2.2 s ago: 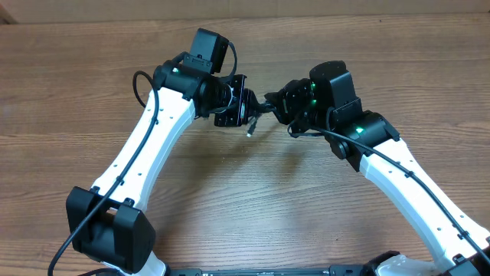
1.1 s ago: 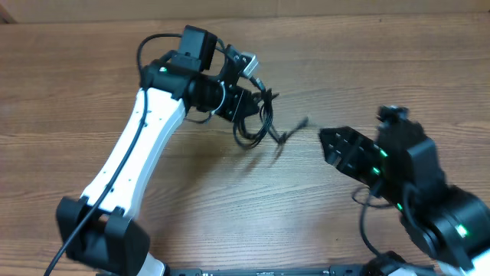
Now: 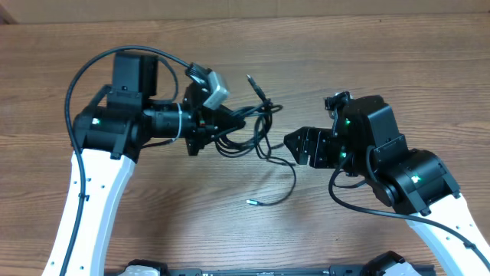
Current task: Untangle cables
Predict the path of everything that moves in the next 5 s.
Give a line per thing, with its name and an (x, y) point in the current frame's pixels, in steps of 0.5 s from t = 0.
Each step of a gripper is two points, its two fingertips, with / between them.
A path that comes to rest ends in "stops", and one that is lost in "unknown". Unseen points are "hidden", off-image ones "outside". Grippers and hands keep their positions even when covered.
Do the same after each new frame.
long black USB cable: (251, 132) (239, 124) (224, 101) (219, 88) (214, 84) (215, 80) (215, 78) (215, 78) (215, 80) (214, 83) (216, 87)
short black silver-tipped cable: (263, 150) (251, 142) (236, 122) (229, 107) (225, 103) (229, 105) (231, 102) (231, 103) (229, 107) (227, 109) (230, 117)
robot's left gripper: (242, 122)/(243, 122) (237, 110)/(237, 110) (206, 88)/(206, 88) (204, 77)/(204, 77) (204, 75)/(204, 75) (203, 73)/(203, 73) stops
robot's right gripper: (288, 140)/(315, 142) (277, 148)/(302, 141) (256, 149)/(279, 119) (233, 144)/(253, 117) (248, 115)/(249, 113) (239, 148)/(256, 128) (317, 204)/(354, 167) (263, 163)/(295, 136) (230, 150)/(254, 121) (229, 132)/(245, 111) (235, 122)/(235, 122)

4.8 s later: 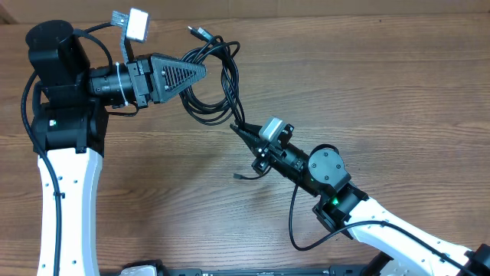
long black USB cable: (214, 84) (217, 91) (234, 105) (254, 120) (260, 124) (265, 127) (257, 128) (249, 126) (249, 130) (260, 136) (266, 138)
short black silver-tipped cable: (227, 110) (232, 125) (249, 134) (268, 143) (270, 136) (273, 129) (266, 127) (258, 130) (260, 137) (268, 143) (278, 140)
robot's left gripper: (203, 70)/(203, 70) (205, 80)/(205, 80) (233, 105)/(233, 105) (248, 120)/(248, 120) (256, 144)/(256, 144) (272, 155)/(272, 155) (241, 127)/(241, 127) (235, 124)/(235, 124) (246, 132)/(246, 132) (258, 143)/(258, 143) (267, 149)/(267, 149)
robot's right gripper: (235, 123)/(235, 123) (237, 138)/(237, 137) (251, 151)/(251, 151) (262, 126)/(262, 126) (254, 118)/(254, 118) (253, 113)/(259, 108) (244, 148)/(267, 134) (272, 142)/(290, 135) (286, 127)/(291, 128) (277, 112)/(272, 116) (281, 110)/(273, 109)

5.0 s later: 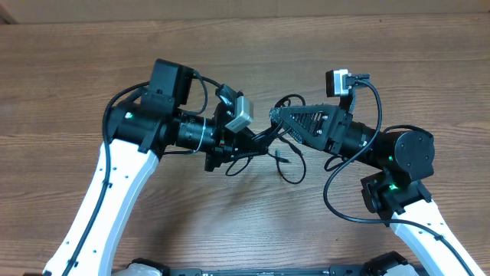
long black USB cable: (266, 138) (263, 140) (259, 141) (255, 138) (258, 140) (262, 145) (267, 149) (256, 146) (246, 143) stops
short black silver-tipped cable: (278, 140) (277, 141) (275, 142) (270, 142) (274, 144) (276, 146) (276, 153) (266, 152) (259, 151) stops
robot's left gripper: (267, 149)/(267, 149) (266, 152)/(266, 152) (264, 150)/(264, 150) (256, 142)/(256, 143) (262, 147)/(262, 147) (267, 156)/(267, 156) (273, 168)/(273, 168) (250, 138)/(250, 138) (251, 133)/(251, 133) (251, 133)/(251, 133) (256, 137)/(256, 137)
robot's right gripper: (281, 110)/(273, 109) (275, 91)/(275, 94) (271, 113)/(270, 114) (276, 112)/(276, 115) (269, 112)/(266, 117) (268, 95)/(266, 101) (281, 81)/(279, 88) (323, 93)/(338, 102) (310, 109)/(326, 99) (268, 112)/(288, 87) (266, 96)/(291, 73)

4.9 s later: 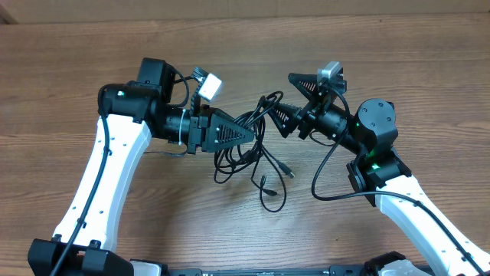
long black USB cable: (247, 143) (248, 141) (251, 141) (256, 141) (257, 142) (251, 143) (253, 141) (266, 145) (265, 153) stops
short black silver-tipped cable: (260, 153) (261, 149) (263, 146) (266, 143) (272, 145) (296, 126) (315, 93) (292, 106) (289, 115) stops
robot's left gripper: (254, 135)/(254, 135) (258, 137)/(258, 137) (259, 136)/(259, 136) (271, 147)/(271, 148) (272, 146)/(272, 146) (271, 145)/(271, 145) (256, 127)/(256, 127) (260, 123)/(273, 129) (251, 124)/(267, 128) (283, 122)/(299, 130) (287, 135)/(287, 135)
robot's right gripper: (266, 98)/(290, 75) (262, 103)/(284, 83) (261, 106)/(279, 85) (261, 104)/(279, 84) (273, 88)/(301, 82) (371, 80)/(402, 100) (380, 92)/(406, 114) (344, 127)/(364, 148) (336, 139)/(358, 160) (336, 146)/(358, 168) (336, 146)/(358, 168)

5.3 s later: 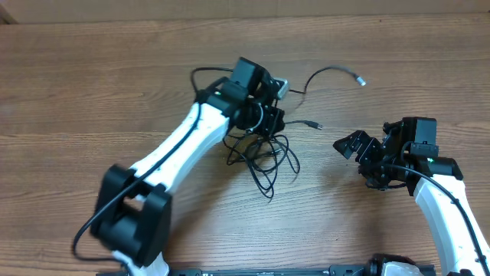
long black USB cable: (265, 156) (262, 155) (260, 155) (260, 155) (259, 154) (258, 153) (259, 153) (259, 152) (258, 148) stops
short black silver-tipped cable: (286, 115) (264, 127) (251, 135) (250, 136) (244, 139) (241, 142) (242, 144) (239, 148) (223, 158) (230, 132) (231, 126)
robot's left gripper: (282, 125)/(282, 125) (260, 114)/(260, 114) (260, 117)/(260, 117) (261, 114)/(261, 114) (233, 115)/(233, 115) (226, 115)/(226, 115) (223, 125)/(223, 125) (231, 128)/(231, 128) (187, 119)/(187, 119) (230, 81)/(230, 81) (238, 79)/(239, 79)
robot's right gripper: (336, 146)/(358, 169) (336, 146)/(358, 169) (336, 146)/(359, 169) (336, 146)/(358, 169) (336, 146)/(358, 169) (336, 146)/(358, 169) (327, 143)/(342, 170) (321, 148)/(336, 175) (337, 179)/(357, 197) (337, 158)/(351, 170) (266, 151)/(283, 168)

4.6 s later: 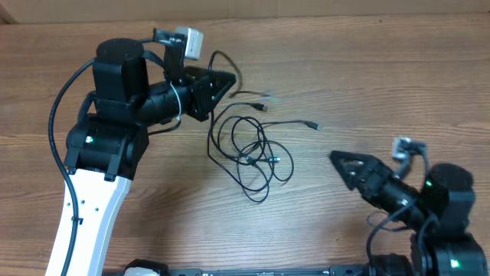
long black USB cable: (258, 147) (256, 149) (253, 150) (259, 150) (276, 142) (291, 144) (296, 147) (276, 144) (259, 140) stops
short black silver-tipped cable: (232, 126) (231, 126) (229, 125) (256, 136) (320, 116) (344, 103) (349, 97) (379, 86) (423, 99) (444, 133) (444, 134)
robot's left gripper: (234, 77)/(234, 77) (239, 79)/(239, 79) (240, 88)/(240, 88) (226, 103)/(235, 106) (223, 117)/(252, 120) (284, 140)/(312, 155) (312, 160)/(333, 165) (258, 167)/(259, 167) (252, 163)/(253, 163) (246, 163)/(261, 164) (238, 160)/(272, 162)
robot's right gripper: (327, 155)/(341, 166) (257, 148)/(272, 165) (237, 151)/(237, 151) (296, 108)/(296, 108) (384, 71)/(384, 71) (397, 56)/(397, 56) (398, 55)/(398, 55) outside outside outside outside

